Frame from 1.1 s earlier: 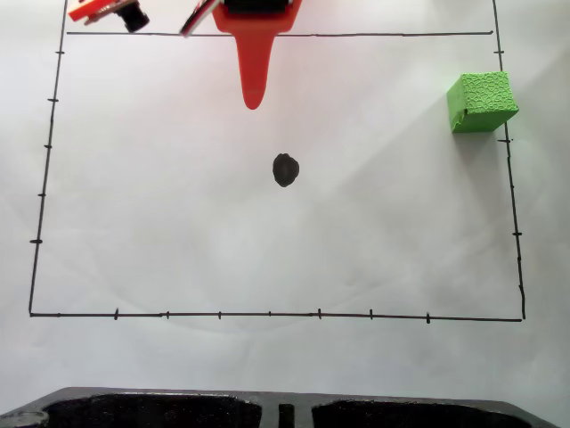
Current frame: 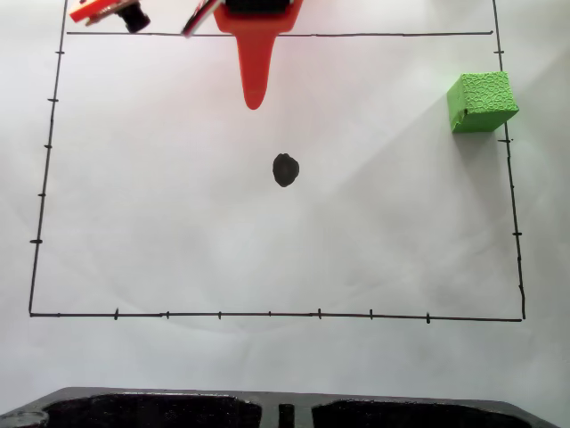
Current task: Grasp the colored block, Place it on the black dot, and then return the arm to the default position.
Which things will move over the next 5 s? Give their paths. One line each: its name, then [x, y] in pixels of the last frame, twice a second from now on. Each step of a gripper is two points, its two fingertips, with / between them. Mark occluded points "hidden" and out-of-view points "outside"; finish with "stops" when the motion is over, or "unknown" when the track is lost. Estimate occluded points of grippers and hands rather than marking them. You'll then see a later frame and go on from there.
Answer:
orange gripper: [254, 108]/[254, 100] [273, 101]/[272, 93] [337, 81]/[334, 70] [431, 53]/[426, 35] [505, 47]/[497, 11] [501, 126]/[490, 30] [530, 135]/[493, 27] [502, 150]/[472, 42] [498, 160]/[469, 54] [501, 157]/[474, 60] [495, 140]/[474, 66]

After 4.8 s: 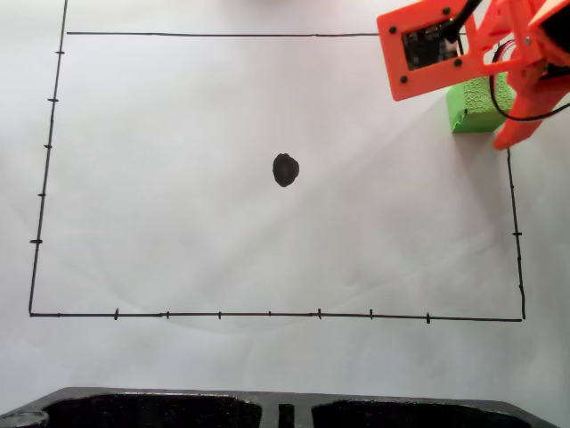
green block: [481, 103] [480, 99] [467, 100] hidden hidden hidden hidden [283, 161] stops
orange gripper: [499, 147]/[475, 62] [490, 129]/[473, 71] [473, 124]/[460, 75] [412, 143]/[398, 91] [324, 169]/[311, 116] [289, 182]/[277, 130] [294, 191]/[278, 136] [305, 210]/[277, 136] [313, 166]/[270, 90] [284, 61]/[264, 29] [262, 33]/[260, 25]

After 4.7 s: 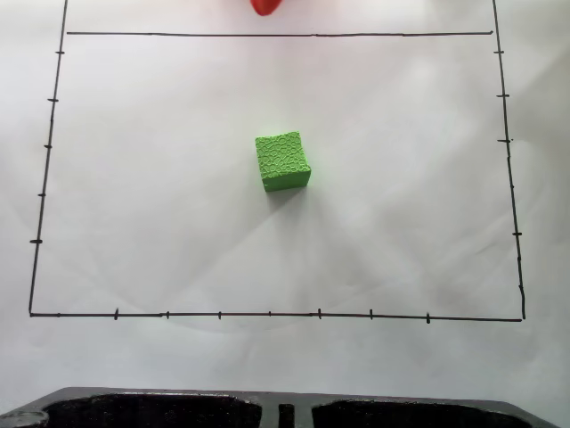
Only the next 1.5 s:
orange gripper: [265, 14]/[263, 7] [260, 45]/[259, 38] [255, 75]/[254, 68] [251, 100]/[251, 93]

